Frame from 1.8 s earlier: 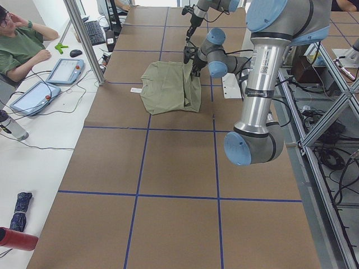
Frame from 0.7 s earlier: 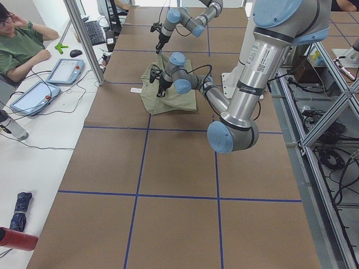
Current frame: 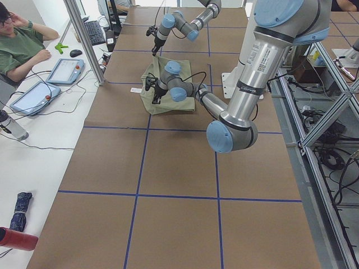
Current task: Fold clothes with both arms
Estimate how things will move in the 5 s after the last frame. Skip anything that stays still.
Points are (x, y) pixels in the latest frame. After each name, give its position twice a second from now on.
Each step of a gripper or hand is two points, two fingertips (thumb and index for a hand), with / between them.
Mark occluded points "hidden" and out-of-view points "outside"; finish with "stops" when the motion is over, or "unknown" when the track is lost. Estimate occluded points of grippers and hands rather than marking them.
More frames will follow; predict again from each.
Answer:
robot's left gripper: (154, 104)/(154, 103) (149, 106)/(149, 106) (148, 107)/(149, 101) (156, 103)/(159, 92) (173, 111)/(173, 98) (185, 111)/(183, 101) (189, 111)/(188, 101) (189, 112)/(188, 103) (191, 112)/(189, 103) (190, 111)/(189, 105) (189, 109)/(189, 109)
robot's right gripper: (154, 56)/(154, 56) (154, 57)/(154, 57) (153, 59)/(155, 55) (154, 54)/(157, 48) stops

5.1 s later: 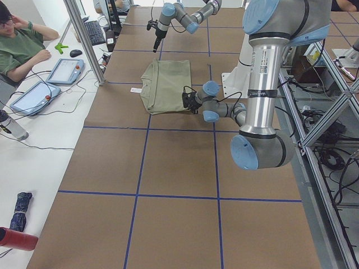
olive green shirt: (167, 87) (163, 89) (159, 92) (153, 95) (148, 98) stops
robot's left gripper: (189, 109)/(189, 109) (178, 111)/(178, 111) (150, 119)/(150, 119) (119, 119)/(119, 119) (113, 120)/(114, 118) (124, 118)/(129, 108) (126, 117)/(132, 105) stops
robot's right gripper: (155, 53)/(158, 46) (155, 53)/(158, 46) (155, 53)/(158, 47) (155, 54)/(158, 48) (157, 58)/(161, 53) (153, 69)/(159, 66) (158, 77)/(164, 74) (160, 78)/(165, 74) stops

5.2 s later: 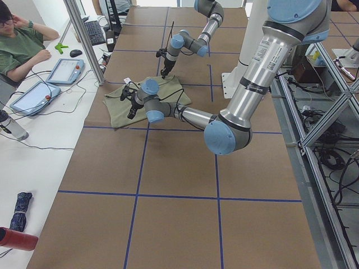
olive green shirt: (146, 99) (153, 95) (160, 92) (167, 88) stops
robot's right gripper: (163, 78)/(165, 77) (167, 75)/(168, 75) (189, 70)/(189, 70) (195, 71)/(197, 68) (190, 69)/(191, 61) (195, 77)/(192, 69) (199, 80)/(196, 72) (198, 78)/(197, 76) (198, 77)/(198, 77) (198, 71)/(198, 71) (200, 70)/(200, 70)

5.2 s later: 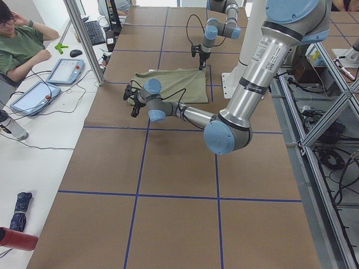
hand on the left: (13, 19)/(8, 12) (15, 21)/(10, 15) (16, 22)/(12, 16) stops
robot's left gripper: (132, 115)/(136, 102) (134, 112)/(138, 100) (153, 101)/(155, 88) (183, 100)/(182, 86) (200, 101)/(196, 90) (205, 103)/(201, 92) (206, 102)/(203, 92) stops
robot's right gripper: (200, 70)/(200, 70) (192, 70)/(192, 64) (187, 65)/(189, 62) (183, 58)/(188, 58) stops

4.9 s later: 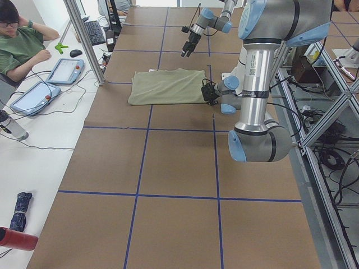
robot's left gripper: (207, 102)/(204, 92) (206, 98)/(204, 94) (204, 95)/(204, 94) (204, 94)/(204, 94) (204, 94)/(204, 94) (204, 94)/(204, 93) (204, 94)/(204, 94) (204, 93)/(204, 93) (206, 84)/(206, 83) (214, 65)/(214, 64) (206, 72)/(206, 72)
robot's right gripper: (182, 57)/(187, 57) (182, 57)/(187, 58) (184, 61)/(190, 60) (195, 70)/(201, 67) (197, 74)/(203, 71) (196, 76)/(202, 72) (196, 76)/(200, 74) (197, 75)/(198, 75) (198, 67)/(199, 67) (208, 52)/(208, 52) (201, 58)/(202, 58)

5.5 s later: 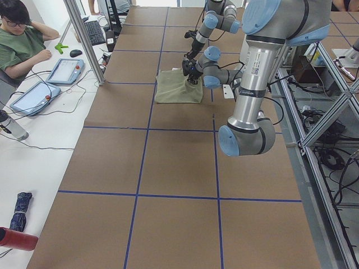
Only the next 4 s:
robot's left gripper: (188, 81)/(188, 81) (174, 86)/(173, 85) (169, 92)/(169, 92) (168, 93)/(168, 93) (164, 93)/(165, 85) stops
robot's right gripper: (187, 64)/(188, 63) (175, 68)/(176, 67) (168, 71)/(168, 71) (165, 73)/(166, 73) (162, 72)/(166, 69) (171, 80)/(173, 77) (161, 78)/(164, 75) (149, 70)/(153, 66) (151, 74)/(155, 71)

